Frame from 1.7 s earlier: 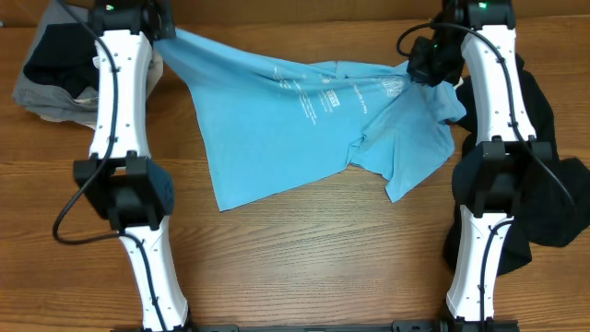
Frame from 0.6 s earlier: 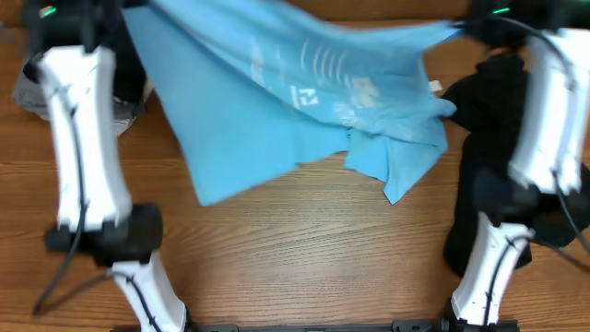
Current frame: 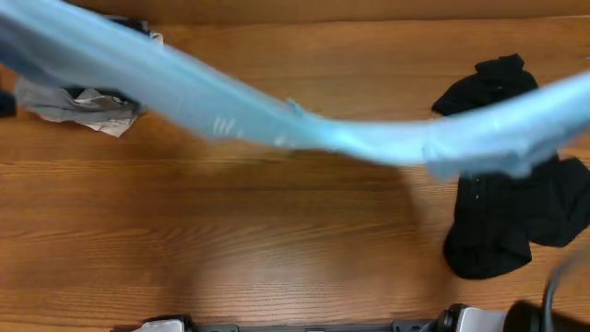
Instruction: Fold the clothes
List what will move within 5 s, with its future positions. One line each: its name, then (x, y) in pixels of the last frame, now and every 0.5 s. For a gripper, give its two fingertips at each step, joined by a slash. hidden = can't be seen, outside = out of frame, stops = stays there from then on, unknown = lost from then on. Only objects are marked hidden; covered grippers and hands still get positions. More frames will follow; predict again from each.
light blue T-shirt: (295, 125) (300, 131) (304, 138) (304, 143) (304, 148) stops
robot's left gripper: outside outside outside (139, 20)/(140, 20) (141, 54)/(142, 54) (143, 91)/(143, 91) (127, 98)/(171, 98) (80, 12)/(143, 7) (63, 59)/(134, 51) (113, 135)/(165, 122) (121, 192)/(156, 173)
robot's right gripper: outside outside outside (461, 25)/(461, 25) (448, 73)/(448, 73) (436, 114)/(436, 114) (428, 112)/(448, 120) (485, 62)/(521, 70) (424, 177)/(456, 188) (365, 204)/(392, 214) (352, 209)/(379, 217)

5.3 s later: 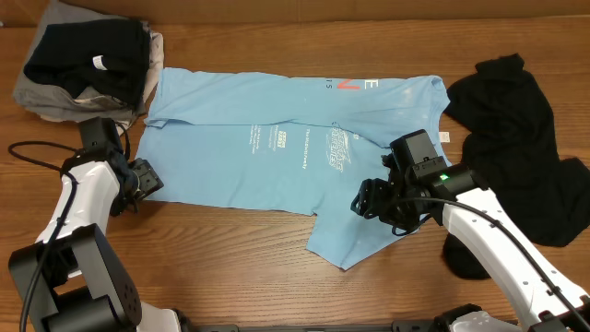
light blue T-shirt: (302, 152) (302, 152) (302, 152) (302, 152) (302, 152) (302, 153) (305, 142) (309, 129) stops
robot's left gripper: (127, 202)/(152, 185) (123, 200)/(137, 189) (133, 187)/(133, 187) (134, 187)/(134, 186) (134, 187)/(134, 187) (131, 187)/(131, 187) (121, 169)/(121, 169) (140, 136)/(140, 136) (148, 125)/(149, 125) (130, 137)/(168, 120) (152, 131)/(187, 122)
robot's right gripper: (353, 208)/(380, 217) (354, 207)/(381, 215) (356, 222)/(379, 230) (339, 257)/(363, 263) (355, 259)/(358, 260) (389, 250)/(390, 250) (407, 191)/(407, 191) (423, 141)/(423, 141) (422, 135)/(422, 135) (412, 120)/(454, 131) (411, 111)/(454, 121)

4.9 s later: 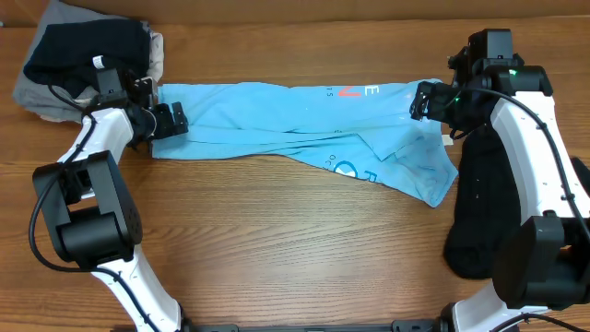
light blue T-shirt: (309, 128) (303, 135) (290, 138) (309, 137) (325, 138) (327, 138) (327, 138) (327, 138) (343, 142) (319, 137) (287, 145)
robot's left gripper: (150, 132)/(186, 121) (170, 131)/(170, 131) (129, 126)/(130, 126) (221, 102)/(222, 103) (293, 115)/(295, 116) (269, 105)/(309, 122) (216, 64)/(264, 74) (198, 66)/(247, 75) (172, 64)/(223, 71) (126, 65)/(178, 65) (126, 62)/(178, 62)
robot's right gripper: (411, 111)/(454, 121) (405, 111)/(439, 118) (392, 128)/(416, 133) (389, 127)/(415, 132) (392, 125)/(419, 131) (393, 124)/(426, 132) (387, 133)/(420, 139) (388, 141)/(396, 142) (410, 143)/(410, 143) (350, 103)/(351, 103) (232, 150)/(259, 138)

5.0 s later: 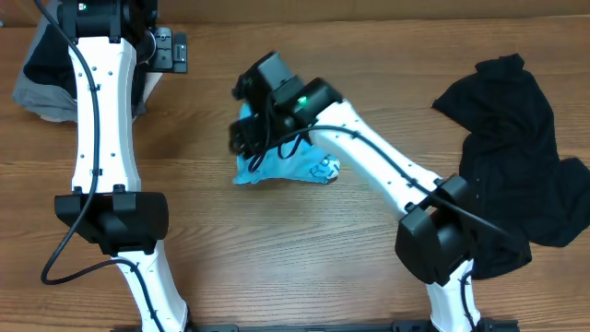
robot's left gripper: (126, 62)/(178, 62) (130, 63)/(181, 63) (140, 71)/(188, 71) stops
robot's right gripper: (232, 150)/(259, 138) (290, 106)/(330, 102) (274, 122)/(302, 114) (290, 113)/(290, 113) (269, 78)/(269, 78) (220, 115)/(237, 105) (280, 118)/(320, 111) (273, 133)/(308, 126) (264, 147)/(292, 141) (276, 144)/(294, 143) (291, 158)/(291, 158)

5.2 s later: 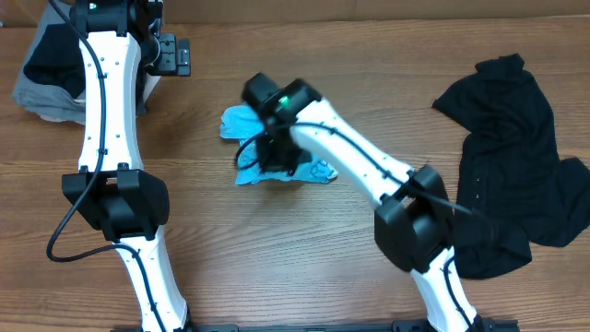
light blue T-shirt: (281, 145) (275, 158) (275, 158) (275, 158) (274, 159) (276, 157) (248, 98) (195, 60) (140, 57) (85, 55) (82, 57)
robot's left gripper: (136, 70)/(184, 68) (137, 71)/(184, 70) (203, 114)/(239, 114) (257, 146)/(289, 154) (229, 151)/(266, 161) (257, 150)/(267, 152) (255, 99)/(257, 99) (170, 6)/(172, 5) outside (70, 75)/(83, 49) outside/(9, 42)
robot's right gripper: (272, 174)/(272, 174) (237, 201)/(262, 194) (337, 109)/(378, 119) (359, 103)/(399, 115) (359, 103)/(399, 114) (359, 103)/(399, 114) (359, 103)/(399, 114) (359, 104)/(399, 114) (360, 106)/(400, 117) (360, 108)/(400, 119) (359, 98)/(399, 106)

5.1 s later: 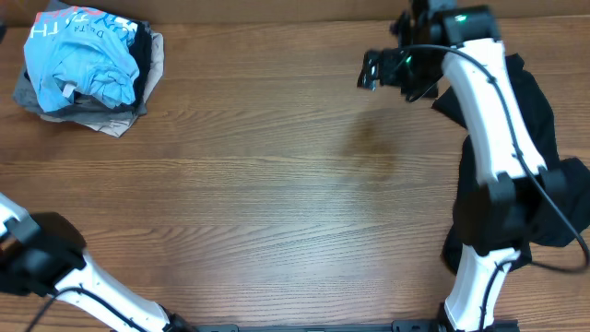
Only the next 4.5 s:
robot's left gripper: outside/(2, 27) (17, 14)/outside (17, 14)/outside (17, 15)/outside (17, 15)/outside (16, 15)/outside (16, 15)/outside (16, 15)/outside (16, 15)/outside (71, 47)/(121, 31)
robot's right gripper: (360, 85)/(402, 91) (390, 44)/(443, 42) (385, 56)/(436, 55) (405, 62)/(464, 55) (431, 154)/(485, 148) (421, 181)/(470, 176) (419, 188)/(467, 185) stops

